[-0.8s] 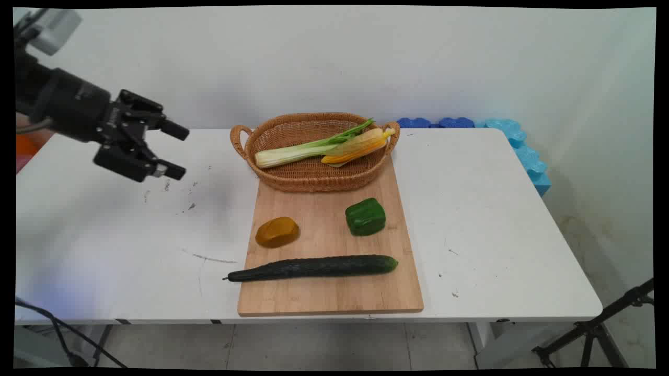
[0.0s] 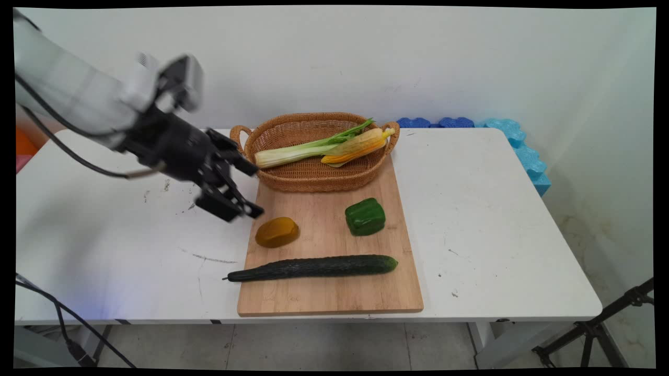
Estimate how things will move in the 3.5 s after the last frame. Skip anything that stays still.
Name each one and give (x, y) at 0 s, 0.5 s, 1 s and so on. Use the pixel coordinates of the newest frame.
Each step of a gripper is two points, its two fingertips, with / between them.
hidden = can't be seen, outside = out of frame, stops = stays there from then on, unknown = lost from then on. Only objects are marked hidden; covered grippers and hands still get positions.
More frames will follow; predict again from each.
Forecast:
dark green cucumber: (317, 267) (317, 267) (317, 267) (317, 267) (315, 254) (313, 242) (305, 199) (297, 154)
robot gripper: (255, 171)/(260, 213) (274, 195)/(277, 237) (292, 219)/(294, 261) (309, 241)/(309, 282) (308, 237)/(307, 266) (306, 233)/(305, 250) (299, 192)/(300, 206) (292, 149)/(295, 161)

